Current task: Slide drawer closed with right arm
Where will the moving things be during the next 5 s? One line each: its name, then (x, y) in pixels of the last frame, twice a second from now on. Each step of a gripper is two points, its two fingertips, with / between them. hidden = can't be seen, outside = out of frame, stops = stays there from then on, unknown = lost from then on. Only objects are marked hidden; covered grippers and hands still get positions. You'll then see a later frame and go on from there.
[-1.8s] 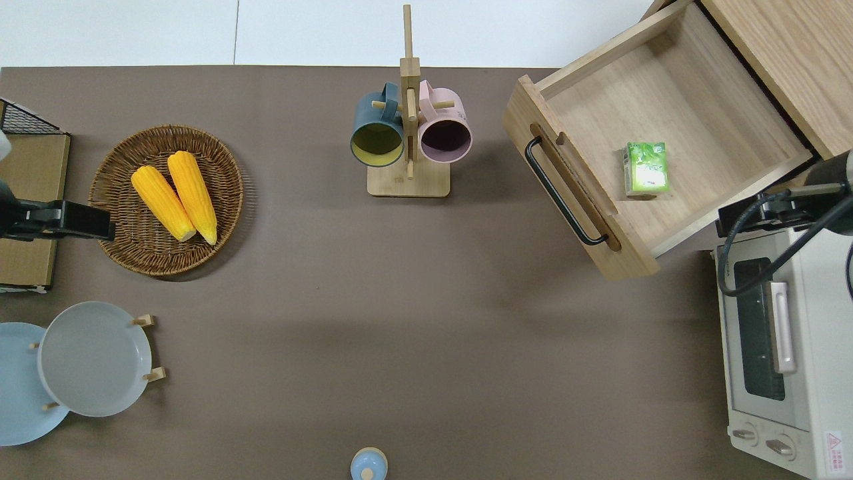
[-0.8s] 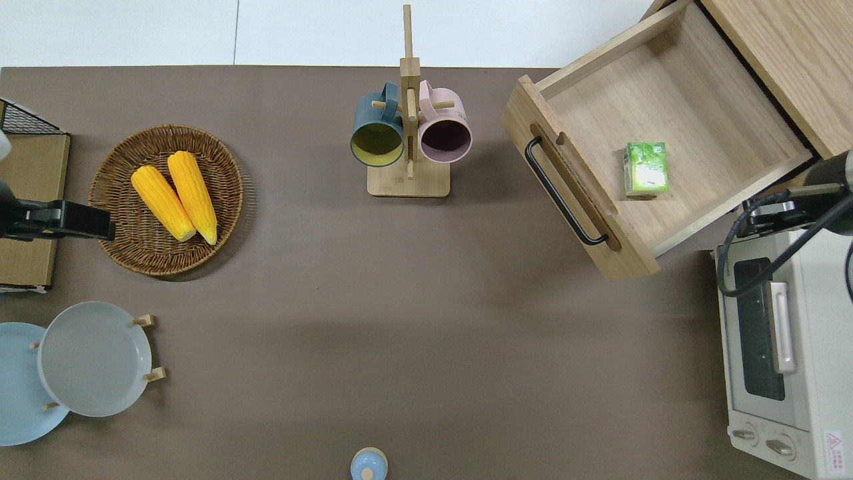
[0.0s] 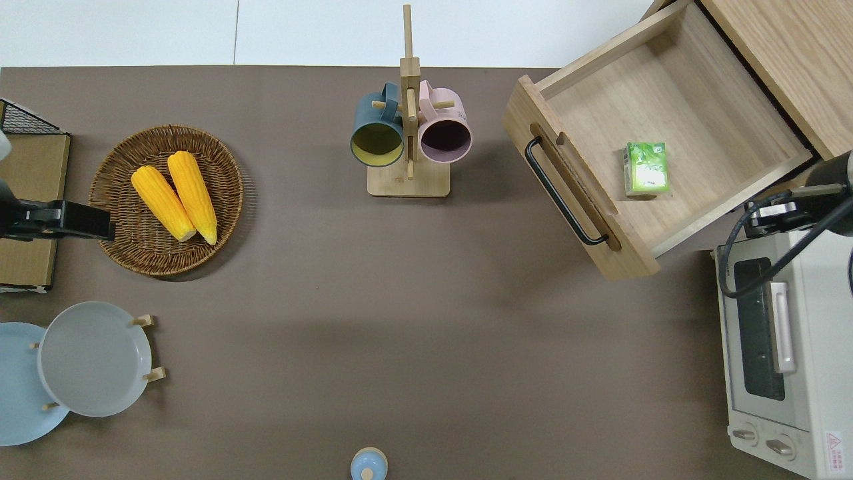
wooden drawer with black handle: (658, 137) (658, 137) (658, 137) (658, 137) (658, 137) (658, 137) (658, 137) (660, 136) (663, 134) (667, 133) (683, 123)
right gripper: (744, 217)/(745, 232) (769, 231)/(770, 245) (706, 230)/(708, 243) (637, 228)/(639, 241) (572, 223)/(575, 237) (541, 209)/(546, 222) (545, 198)/(552, 209) (557, 191)/(563, 201) (567, 184)/(574, 194) (578, 177)/(584, 188) (597, 165)/(604, 176)

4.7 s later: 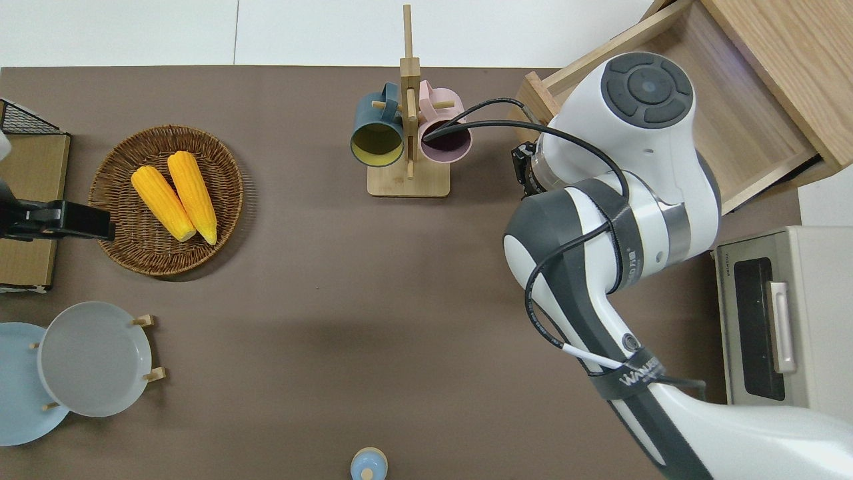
wooden drawer with black handle: (668, 132) (691, 118) (715, 104) (741, 88) (773, 69) (792, 58) (806, 49) (814, 44) stops
right gripper: (581, 175)/(588, 185) (605, 161)/(612, 171) (629, 147)/(636, 157) (656, 131)/(663, 142) (689, 113)/(696, 124) (709, 103)/(716, 114) (736, 103)/(742, 113) (744, 101)/(751, 112) (741, 104)/(748, 115) (737, 107)/(743, 118) (717, 120)/(724, 131)

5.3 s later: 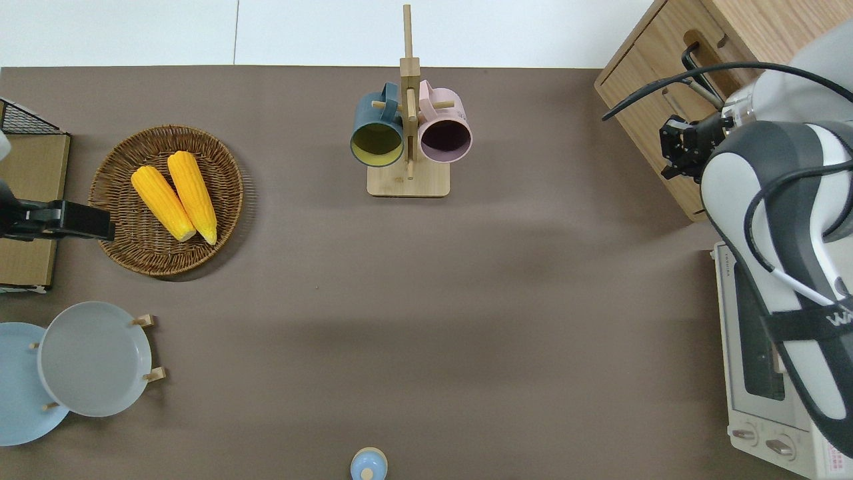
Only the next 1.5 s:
right gripper: (705, 128)/(712, 139) (744, 195)/(748, 209) (745, 207)/(747, 221) (743, 215)/(744, 229)

